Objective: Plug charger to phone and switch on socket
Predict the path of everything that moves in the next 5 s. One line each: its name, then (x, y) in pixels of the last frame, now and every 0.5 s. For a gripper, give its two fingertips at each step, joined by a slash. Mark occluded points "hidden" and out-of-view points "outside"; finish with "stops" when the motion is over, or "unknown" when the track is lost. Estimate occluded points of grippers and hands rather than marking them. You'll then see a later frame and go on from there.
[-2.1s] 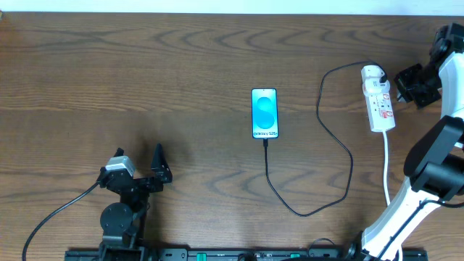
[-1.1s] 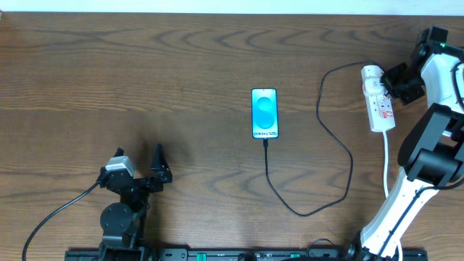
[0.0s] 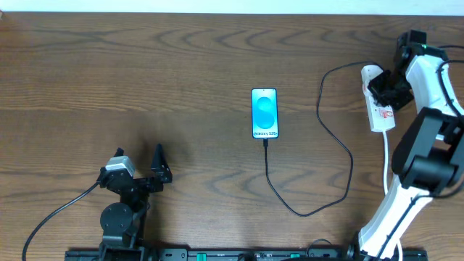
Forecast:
robot's right gripper: (382, 104)/(382, 104) (423, 102)/(423, 102) (413, 125)/(413, 125) (392, 125)/(392, 125) (404, 136)/(404, 136) (403, 145)/(425, 171) (387, 144)/(430, 173) (380, 141)/(428, 161) (340, 133)/(380, 136) (338, 144)/(380, 139) (332, 147)/(372, 138)

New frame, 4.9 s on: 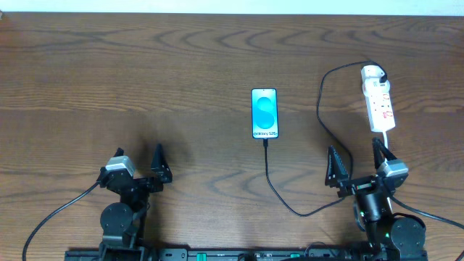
robot's right gripper: (332, 148)/(373, 139) (331, 145)/(370, 138) (330, 149)/(368, 148) stops

